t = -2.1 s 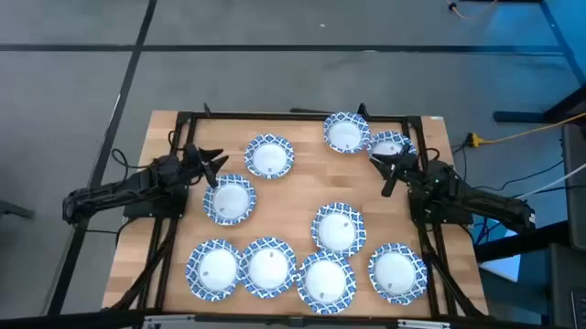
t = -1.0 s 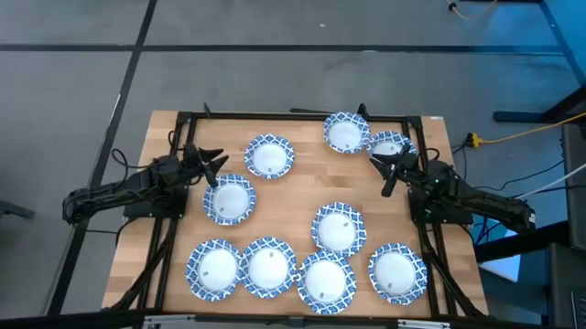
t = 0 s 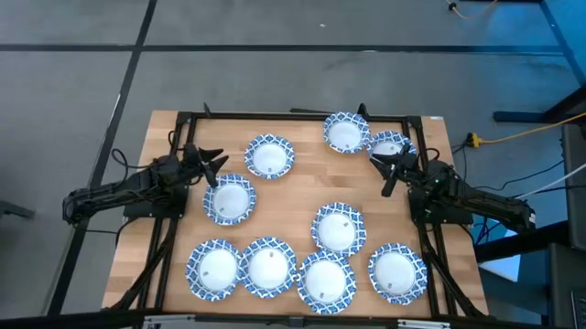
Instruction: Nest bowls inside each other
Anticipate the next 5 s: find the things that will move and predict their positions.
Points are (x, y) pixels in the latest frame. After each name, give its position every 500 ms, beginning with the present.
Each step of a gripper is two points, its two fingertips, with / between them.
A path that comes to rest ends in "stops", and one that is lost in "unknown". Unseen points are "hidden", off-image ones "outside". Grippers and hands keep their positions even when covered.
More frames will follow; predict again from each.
robot's right gripper: (370, 159)/(372, 155) (370, 159)/(372, 155) (373, 153)/(375, 151) (373, 153)/(375, 151) (375, 152)/(375, 150) (373, 164)/(374, 161) (372, 169)/(375, 167) (370, 161)/(374, 158) (367, 161)/(373, 155) (368, 166)/(377, 159) (371, 170)/(379, 162)

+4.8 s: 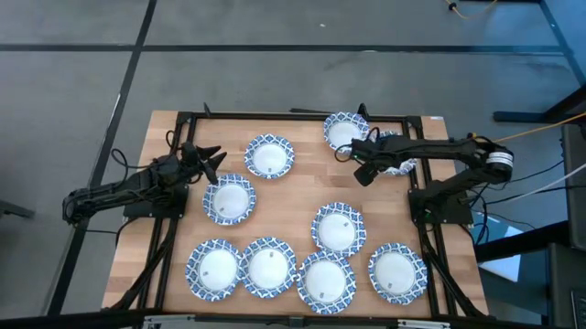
blue patterned paper bowl: (392, 153) (393, 153) (393, 153) (393, 153) (397, 156) (370, 160) (345, 179) (336, 211) (332, 213) (331, 205) (331, 203)
blue patterned paper bowl: (338, 229) (338, 229) (338, 229) (338, 229) (338, 229) (338, 229) (338, 229) (338, 229) (336, 221) (332, 209) (331, 206)
robot's right gripper: (371, 168)/(379, 161) (371, 171)/(378, 163) (373, 168)/(376, 164) (374, 166)/(374, 166) (381, 170)/(381, 170) (365, 166)/(365, 166) (352, 192)/(352, 192) (349, 234)/(349, 234) (338, 231)/(338, 231) (335, 233)/(335, 224) (316, 184)/(320, 174)

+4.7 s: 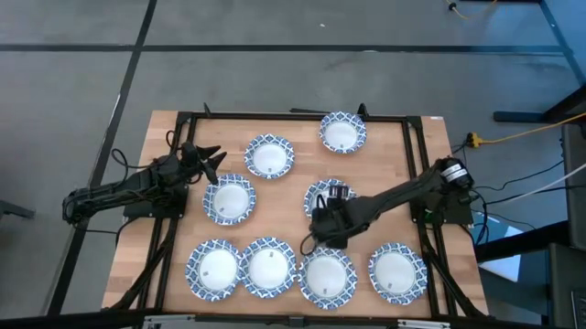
blue patterned paper bowl: (342, 133) (342, 133) (342, 133) (342, 133) (342, 133) (342, 133) (342, 133) (341, 132) (336, 132) (326, 143) (320, 160)
robot's right gripper: (328, 217)/(329, 206) (314, 162)/(319, 154) (332, 127)/(336, 121) (337, 126)/(343, 122) (332, 138)/(340, 130) (333, 157)/(338, 144) (336, 159)/(340, 147) (337, 153)/(340, 147) (336, 151)/(336, 151) (325, 152)/(325, 152) (325, 181)/(325, 181)

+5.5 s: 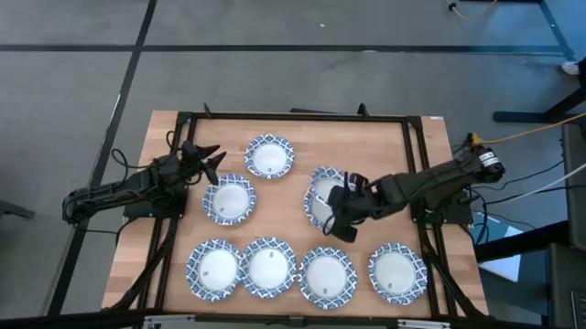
blue patterned paper bowl: (332, 190) (335, 200) (341, 200) stops
blue patterned paper bowl: (328, 278) (328, 278) (328, 278) (328, 278) (328, 278) (328, 278) (328, 278) (328, 278) (326, 271) (325, 245) (331, 214)
robot's right gripper: (336, 208)/(336, 208) (336, 220)/(337, 218) (329, 219)/(331, 214) (310, 207)/(313, 196) (308, 207)/(311, 194) (325, 244)/(324, 232) (330, 257)/(330, 247) (330, 255)/(330, 247) (327, 252)/(327, 252) (326, 223)/(326, 223) (343, 189)/(343, 189)

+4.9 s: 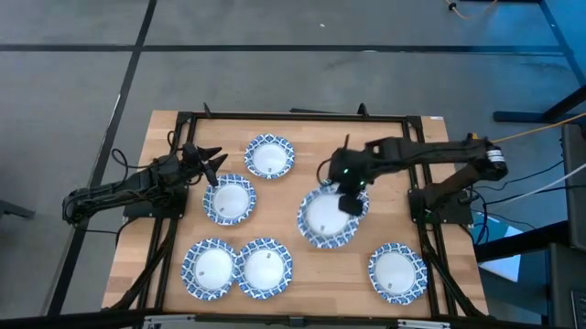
blue patterned paper bowl: (328, 217) (339, 206) (339, 199) (342, 193) stops
blue patterned paper bowl: (397, 273) (397, 273) (397, 273) (397, 273) (397, 273) (397, 273) (397, 273) (397, 273) (397, 273) (387, 273) (369, 273)
robot's right gripper: (338, 193)/(338, 193) (349, 187)/(349, 187) (348, 179)/(348, 179) (354, 171)/(354, 171) (353, 172)/(355, 168) (357, 205)/(358, 196) (369, 229)/(367, 216) (387, 250)/(386, 237) (395, 252)/(394, 242) (396, 259)/(396, 258) (371, 265)/(371, 265)

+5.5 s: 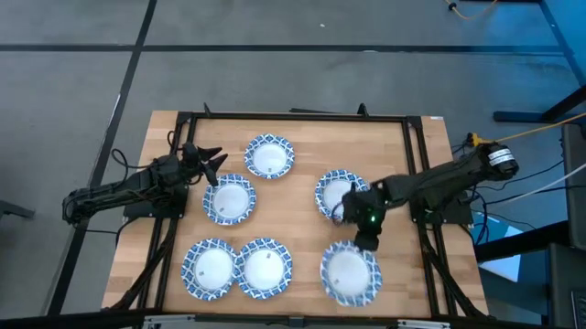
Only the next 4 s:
blue patterned paper bowl: (351, 273) (346, 227) (342, 190) (342, 192) stops
robot's left gripper: (222, 149)/(227, 155) (222, 149)/(227, 155) (222, 149)/(227, 155) (222, 149)/(227, 155) (222, 149)/(227, 155) (222, 149)/(227, 155) (222, 149)/(227, 155) (226, 153)/(230, 161) (234, 155)/(237, 164)
robot's right gripper: (362, 252)/(362, 252) (356, 196)/(356, 196) (367, 184)/(367, 184) (366, 185)/(366, 185) (359, 187)/(360, 187) (355, 190)/(361, 187) (352, 177)/(360, 171) (342, 152)/(346, 142) (338, 153)/(342, 143)

